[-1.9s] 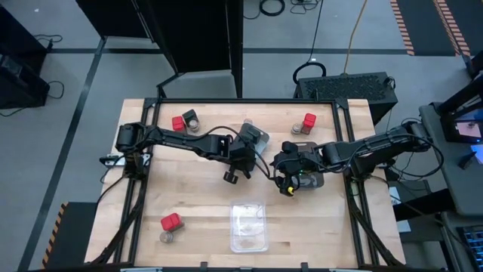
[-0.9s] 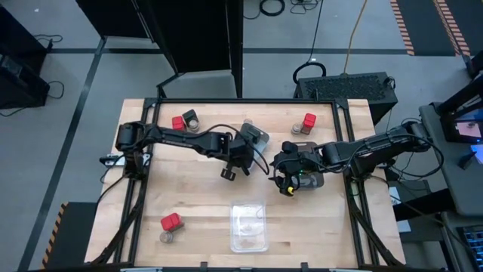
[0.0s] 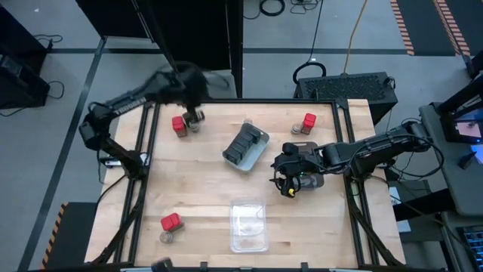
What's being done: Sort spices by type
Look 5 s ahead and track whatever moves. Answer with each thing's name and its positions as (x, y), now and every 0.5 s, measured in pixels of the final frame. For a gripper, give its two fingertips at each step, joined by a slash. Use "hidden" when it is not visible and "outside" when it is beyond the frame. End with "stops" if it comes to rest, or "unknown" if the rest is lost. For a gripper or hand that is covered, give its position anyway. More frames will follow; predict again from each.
robot's left gripper: (198, 103)/(198, 103) (187, 104)/(188, 105) (188, 105)/(192, 110) (184, 111)/(189, 118) (186, 111)/(190, 118) (185, 104)/(189, 111) (185, 104)/(190, 111) (188, 107)/(196, 118) (187, 108)/(196, 118) stops

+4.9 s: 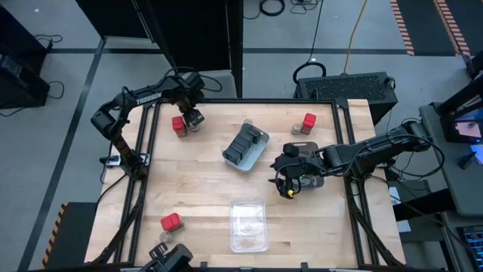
black-lidded spice jar: (191, 120) (191, 119) (192, 110) (206, 113) (224, 130) (239, 143) (247, 146) (251, 146) (251, 144) (251, 147) (251, 150)
robot's left gripper: (189, 111)/(195, 118) (190, 111)/(193, 115) (191, 103)/(194, 107) (208, 104)/(210, 108) (232, 119)/(231, 126) (250, 133)/(247, 140) (252, 140)/(249, 146) (252, 142)/(249, 148) (254, 133)/(256, 139) (249, 134)/(253, 137) (247, 142)/(251, 146)

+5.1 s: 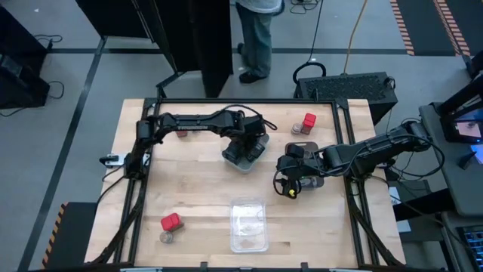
black-lidded spice jar: (251, 150) (251, 151) (251, 152) (251, 152) (251, 152) (246, 149) (241, 146) stops
grey-blue bin with black jars: (246, 147) (246, 147) (246, 147) (246, 147) (245, 147) (240, 146) stops
robot's left gripper: (247, 143)/(251, 147) (245, 141)/(253, 147) (239, 125)/(246, 133) (217, 115)/(223, 123) (217, 112)/(221, 122) (215, 113)/(220, 123) (213, 115)/(217, 125) (207, 110)/(211, 120) (207, 110)/(211, 120) (207, 110)/(211, 120) (206, 114)/(210, 125)
robot's right gripper: (274, 180)/(277, 168) (274, 180)/(276, 168) (272, 175)/(275, 163) (265, 157)/(266, 154) (267, 149)/(267, 149) (261, 139)/(261, 139) (253, 129)/(253, 129) (241, 151)/(241, 151) (245, 156)/(245, 156) (249, 156)/(249, 156) (243, 151)/(243, 151)

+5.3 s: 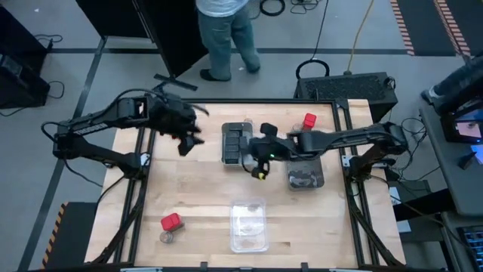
robot's left gripper: (201, 132)/(204, 142) (182, 169)/(185, 180) (168, 197)/(173, 207) (174, 203)/(180, 213) (169, 207)/(176, 217) (167, 209)/(173, 220) (174, 204)/(181, 217) (176, 206)/(184, 225) (173, 210)/(181, 229) (169, 214)/(176, 230) (171, 216)/(175, 227)
robot's right gripper: (247, 151)/(247, 151) (254, 177)/(254, 177) (265, 194)/(265, 194) (262, 191)/(263, 183) (262, 192)/(263, 183) (262, 192)/(263, 183) (263, 191)/(264, 182) (263, 191)/(264, 182) (263, 191)/(264, 182) (263, 191)/(264, 182) (268, 184)/(269, 175)

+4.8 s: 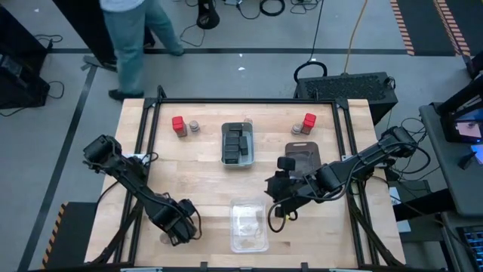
red-lidded spice jar: hidden hidden hidden (235, 208) (244, 202) (239, 204) (237, 199) (235, 203) (235, 202) (235, 198) (235, 196)
clear plastic container: (249, 226) (249, 226) (249, 226) (249, 226) (248, 225) (245, 219) (245, 218) (243, 218) stops
robot's left gripper: (170, 216)/(175, 228) (174, 211)/(178, 223) (202, 198)/(204, 211) (231, 197)/(231, 211) (242, 195)/(241, 207) (237, 193)/(237, 206) (240, 192)/(241, 205) (235, 197)/(236, 209) (235, 198)/(236, 210) (233, 193)/(234, 205) (236, 187)/(238, 200)
robot's right gripper: (265, 189)/(266, 181) (274, 176)/(276, 170) (286, 159)/(287, 154) stops

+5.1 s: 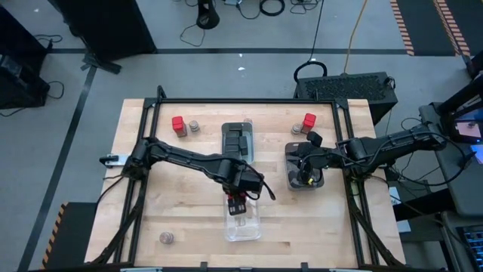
robot's left gripper: (237, 188)/(239, 201) (236, 191)/(238, 204) (234, 191)/(236, 205) (235, 187)/(236, 204) (230, 173)/(231, 191) (189, 114)/(200, 131) (153, 112)/(170, 116) (162, 112)/(177, 113) (170, 119)/(184, 120) stops

